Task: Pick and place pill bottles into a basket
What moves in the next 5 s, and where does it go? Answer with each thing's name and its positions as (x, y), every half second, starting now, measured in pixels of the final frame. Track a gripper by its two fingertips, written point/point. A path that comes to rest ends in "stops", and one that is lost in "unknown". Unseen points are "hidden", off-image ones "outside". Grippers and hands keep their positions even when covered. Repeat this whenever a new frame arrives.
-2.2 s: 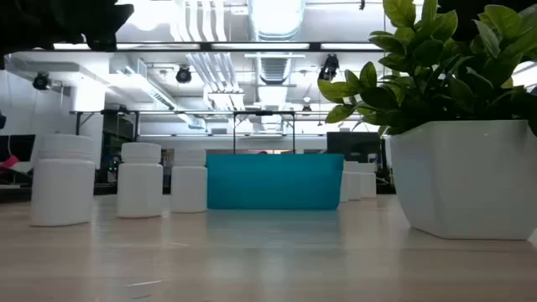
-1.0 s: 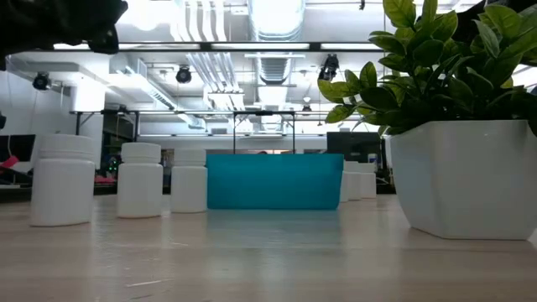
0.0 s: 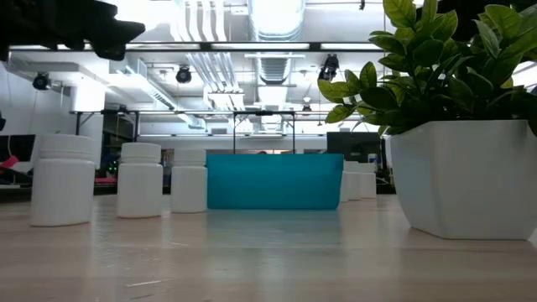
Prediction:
robot's left gripper: (146, 38)/(122, 25) (144, 41)/(121, 30) (146, 45)/(125, 34) (147, 46)/(125, 35) (147, 52)/(126, 42) (146, 57)/(125, 48) (146, 57)/(125, 48) (146, 57)/(125, 48) (148, 62)/(126, 53) stops
robot's right gripper: (398, 27)/(394, 38) (381, 17)/(381, 26) (363, 32)/(368, 41) (361, 52)/(366, 57) (360, 89)/(365, 88) (362, 110)/(370, 113) (361, 137)/(368, 140) (358, 149)/(365, 151) (358, 154)/(365, 156) (358, 158)/(365, 160) (357, 160)/(364, 162)

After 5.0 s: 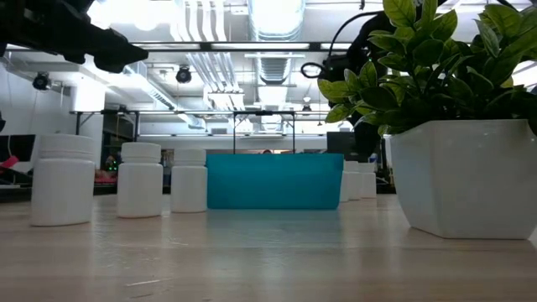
white pill bottle: (367, 180) (367, 180) (367, 180) (367, 180) (367, 180) (367, 179) (367, 175) (353, 146) (334, 116) (317, 97) (308, 97)
robot's right gripper: (357, 160)/(364, 162) (358, 176)/(365, 176) (357, 176)/(363, 177) (357, 178)/(364, 179) (357, 180)/(364, 181) (357, 180)/(360, 181) (357, 175)/(359, 175) (344, 144)/(346, 145) (321, 109)/(321, 112) (312, 94)/(310, 98) (295, 80)/(293, 86)

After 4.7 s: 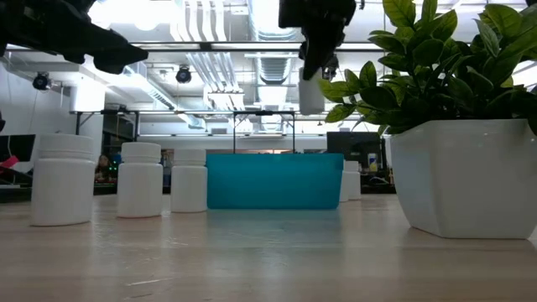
white pill bottle: (311, 91) (305, 102) (310, 132) (314, 149) (314, 155) (317, 165) (321, 176) stops
robot's right gripper: (304, 85)/(302, 90) (298, 100)/(297, 105) (303, 133)/(301, 138) (299, 143)/(298, 148) (302, 153)/(301, 158) (307, 168)/(305, 172) (308, 174)/(305, 178) (308, 174)/(305, 180) (302, 157)/(300, 164) (301, 125)/(300, 128) (317, 137)/(318, 139)

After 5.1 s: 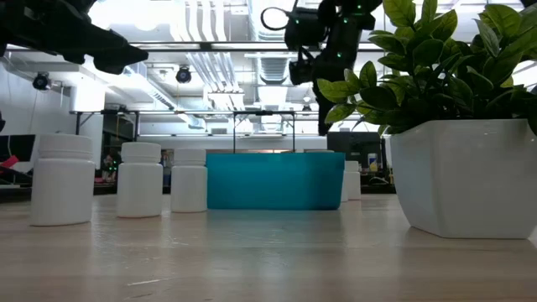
robot's right gripper: (320, 139)/(322, 140) (339, 152)/(340, 152) (340, 154)/(340, 153) (337, 151)/(339, 150) (344, 152)/(346, 151) (345, 154)/(347, 155) (347, 165)/(348, 167) (344, 168)/(346, 171) (340, 168)/(342, 171) (341, 179)/(343, 180) (342, 181)/(343, 182)

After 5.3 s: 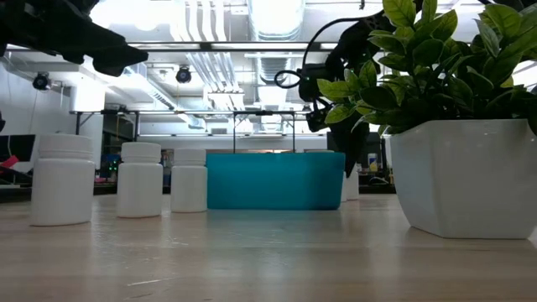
white pill bottle: (348, 180) (336, 158) (324, 135) (313, 112) (313, 113) (317, 132) (315, 138) (318, 144) (317, 146) (319, 147) (307, 129)
robot's left gripper: (148, 66)/(127, 55) (148, 66)/(127, 55) (148, 66)/(127, 55) (148, 66)/(127, 55) (148, 66)/(127, 55) (148, 66)/(127, 55) (150, 76)/(130, 66) (155, 79)/(135, 70) (156, 77)/(137, 68) (158, 73)/(139, 63) (158, 73)/(139, 63)
robot's right gripper: (342, 181)/(343, 181) (336, 165)/(337, 164) (319, 128)/(321, 130) (311, 109)/(311, 114) (313, 114)/(311, 119) (310, 126)/(309, 132) (311, 138)/(310, 142) (314, 143)/(313, 147) (313, 147)/(311, 151) (317, 147)/(313, 151) (309, 131)/(302, 134)

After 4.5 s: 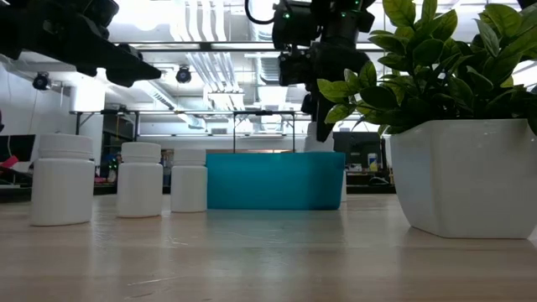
white pill bottle: (319, 147) (307, 129) (310, 137) (313, 148) (314, 167) (309, 167) (308, 172) stops
robot's right gripper: (317, 147)/(313, 151) (309, 131)/(302, 134) (317, 136)/(305, 135) (318, 158)/(306, 157) (316, 166)/(304, 165) (310, 168)/(299, 167) (311, 172)/(301, 172) stops

